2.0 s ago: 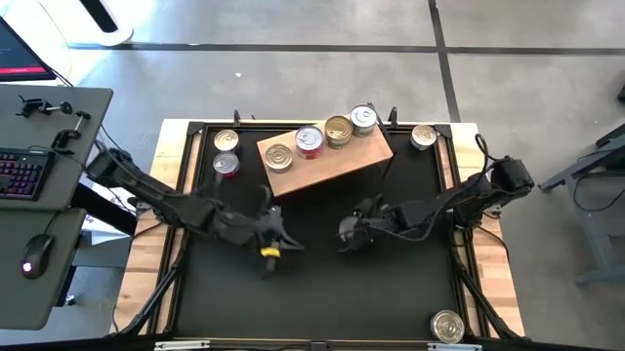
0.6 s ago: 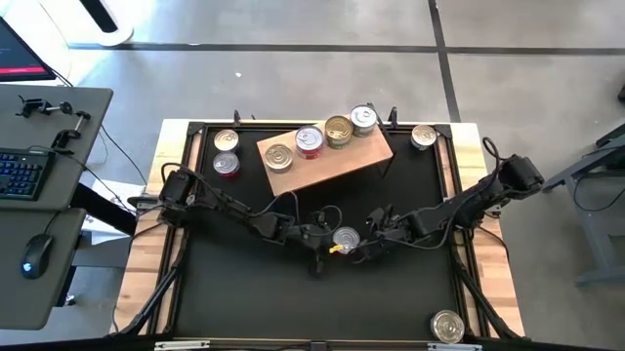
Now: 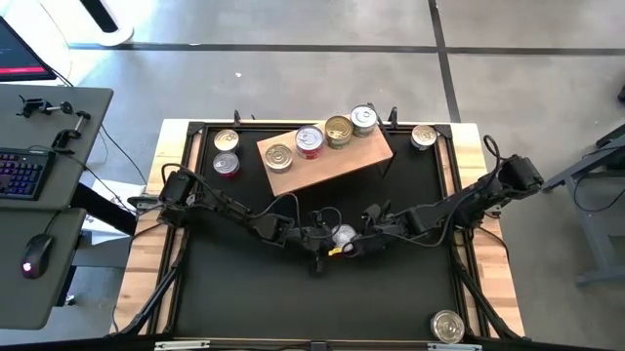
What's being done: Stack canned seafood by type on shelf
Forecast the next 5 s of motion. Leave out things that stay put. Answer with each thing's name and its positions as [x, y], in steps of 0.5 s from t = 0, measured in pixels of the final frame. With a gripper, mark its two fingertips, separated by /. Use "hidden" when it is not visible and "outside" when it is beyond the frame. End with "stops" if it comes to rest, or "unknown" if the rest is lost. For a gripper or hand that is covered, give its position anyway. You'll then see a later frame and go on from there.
red-label can: [343, 238] [335, 238] [336, 237] [336, 234] [337, 238] [344, 229] [351, 217] [353, 202] [334, 171] [314, 141] [304, 131]
left gripper: [342, 226]/[339, 252] [336, 227]/[332, 252] [323, 222]/[320, 246] [288, 193]/[285, 201] [261, 204]/[261, 209] [260, 210]/[260, 213] [264, 212]/[264, 216] [267, 215]/[267, 218] [269, 217]/[269, 220] stops
right gripper: [341, 254]/[340, 231] [336, 251]/[335, 229] [336, 248]/[333, 226] [337, 246]/[333, 223] [335, 248]/[334, 226] [340, 239]/[339, 218] [346, 228]/[345, 206] [348, 213]/[347, 191] [331, 183]/[330, 160] [314, 154]/[313, 129] [305, 145]/[304, 119]

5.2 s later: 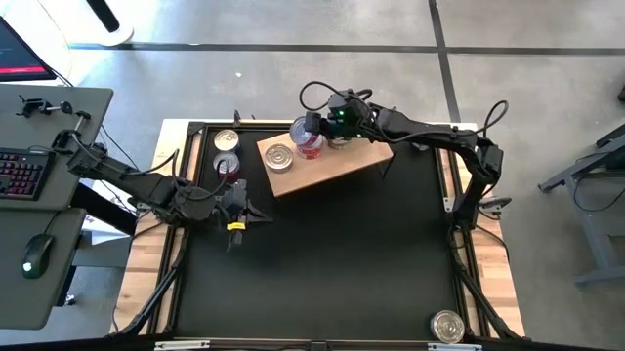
pale gold-lid can: [447, 327] [447, 327] [447, 327] [447, 327] [447, 327] [447, 327] [447, 327] [447, 327] [438, 325] [401, 294] [357, 255]
left gripper: [272, 219]/[272, 221] [272, 219]/[272, 221] [272, 219]/[272, 221] [271, 219]/[271, 221] [276, 221]/[276, 223] [286, 225]/[286, 227] [298, 236]/[298, 238] [301, 230]/[301, 232] stops
right gripper: [305, 146]/[304, 120] [305, 147]/[304, 121] [307, 149]/[306, 121] [313, 147]/[312, 118] [329, 159]/[327, 132] [349, 181]/[344, 159] [376, 272]/[363, 253] [428, 331]/[447, 313] [423, 329]/[446, 314] [388, 296]/[411, 286] [345, 255]/[369, 251]

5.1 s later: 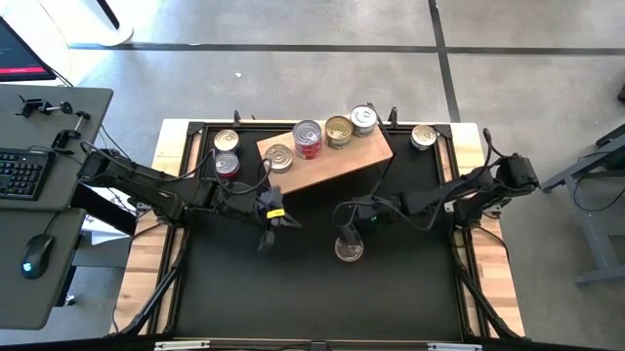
pale gold-lid can: [349, 248] [348, 247] [348, 247] [347, 246] [345, 246] [340, 251] [340, 260] [339, 262] [339, 262] hidden hidden
left gripper: [302, 225]/[302, 227] [327, 226]/[325, 237] [344, 230]/[337, 251] [349, 232]/[339, 258] [348, 232]/[338, 258] [345, 236]/[336, 260] [343, 234]/[334, 255] [316, 239]/[309, 257] [294, 238]/[291, 250] [291, 226]/[290, 230] [263, 211]/[263, 213]
right gripper: [337, 247]/[360, 244] [341, 254]/[346, 236] [350, 269]/[348, 245] [352, 270]/[349, 246] [347, 261]/[346, 238] [341, 263]/[340, 240] [343, 269]/[341, 249] [342, 271]/[340, 252] [339, 272]/[337, 252] [333, 273]/[331, 252] [310, 250]/[309, 226]

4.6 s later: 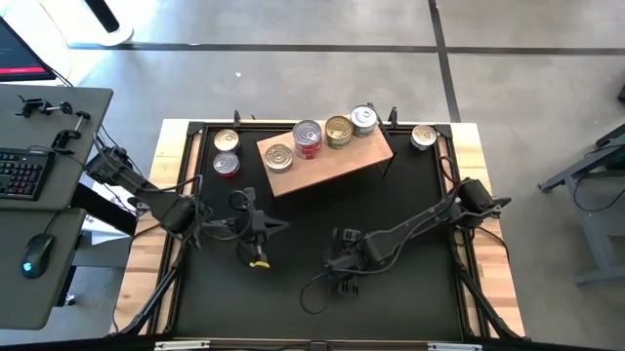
pale gold-lid can: hidden [294, 218] [289, 203] [280, 177] [272, 151] [276, 144] [272, 146] [273, 148] [275, 151] stops
left gripper: [290, 223]/[290, 226] [257, 208]/[257, 210] [239, 208]/[239, 210] [231, 218]/[231, 220] [223, 228]/[223, 230] [223, 229]/[223, 231] [223, 229]/[223, 231] [223, 229]/[223, 231] [223, 229]/[223, 231] [224, 229]/[224, 231] [231, 227]/[231, 230]
right gripper: [332, 273]/[330, 252] [305, 244]/[304, 220] [289, 216]/[289, 191] [280, 191]/[282, 166] [271, 165]/[276, 140] [273, 158]/[280, 133] [271, 159]/[277, 135] [271, 163]/[277, 137] [272, 167]/[278, 139] [272, 171]/[279, 141] [288, 191]/[292, 162]

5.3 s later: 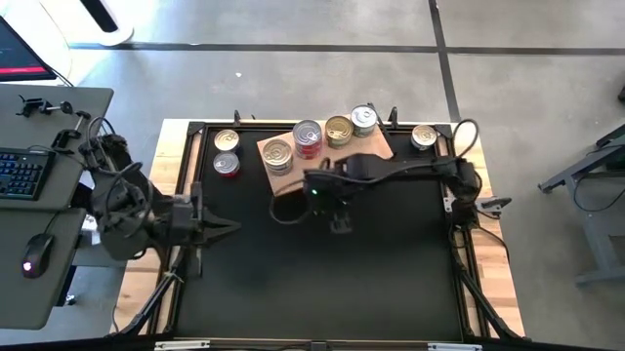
red-label can: [307, 136] [307, 136] [307, 136] [307, 136] [307, 136] [307, 136] [306, 136] [305, 136] [298, 139] [289, 144] [285, 146]
pale gold-lid can: [276, 154] [276, 154] [276, 154] [276, 154] [276, 154] [276, 154] [276, 154] [275, 155] [267, 157] [257, 159] [252, 160]
gold-lid can: [423, 137] [423, 137] [423, 137] [423, 137] hidden hidden hidden [425, 155] [424, 162] [423, 171] [423, 182]
wooden shelf: [326, 158] [326, 158] [326, 158] [326, 158] [326, 158] [326, 158] [325, 158] [324, 159] [317, 162] [308, 165] [303, 168]
pale gold-lid can: [278, 161] [278, 161] [278, 161] [278, 161] [278, 161] [278, 161] [278, 161] [277, 162] [269, 163] [260, 166] [254, 167]
red-label can: [310, 142] [310, 142] [310, 142] [310, 142] [310, 142] [310, 142] [308, 144] [307, 145] [300, 148] [292, 152] [288, 155]
gold-lid can: [338, 132] [338, 132] [338, 132] [338, 132] [338, 132] [338, 132] [337, 132] [336, 133] [330, 137] [322, 144] [319, 148]
silver-lid can: [363, 121] [363, 121] [363, 121] [363, 121] [363, 121] [363, 121] [363, 121] [362, 122] [356, 127] [350, 136] [348, 141]
left gripper: [241, 224]/[241, 227] [253, 203]/[253, 206] [250, 190]/[250, 192] [226, 173]/[226, 176] [225, 168]/[225, 171] [230, 166]/[230, 169] stops
right gripper: [307, 204]/[308, 176] [371, 216]/[370, 190] [391, 203]/[394, 180] [400, 164]/[407, 143] [403, 151]/[413, 131] [405, 146]/[417, 128] [408, 153]/[419, 133] [411, 162]/[420, 141] [412, 172]/[418, 149] [409, 182]/[416, 159] [410, 193]/[415, 169]

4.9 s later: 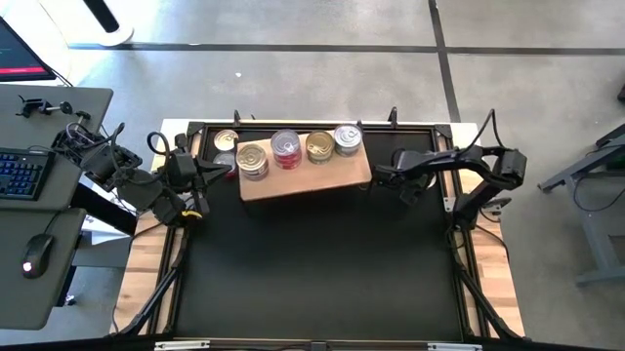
gold-lid can: [423, 178] [423, 195] [422, 215] hidden hidden hidden [333, 282] [331, 281] [328, 279] stops
left gripper: [231, 166]/[231, 169] [233, 166]/[233, 169] [233, 168]/[233, 171] [261, 213]/[258, 222] [294, 257]/[287, 274] [318, 263]/[308, 285] [337, 268]/[324, 294] [335, 267]/[323, 293] [332, 266]/[321, 293] stops
right gripper: [410, 189]/[415, 166] [410, 206]/[414, 183] [410, 228]/[412, 204] [383, 258]/[379, 234] [357, 284]/[350, 260] [359, 301]/[354, 274] [357, 311]/[355, 283] [343, 301]/[345, 273] [333, 296]/[335, 268] [327, 293]/[329, 266] [325, 292]/[326, 265]

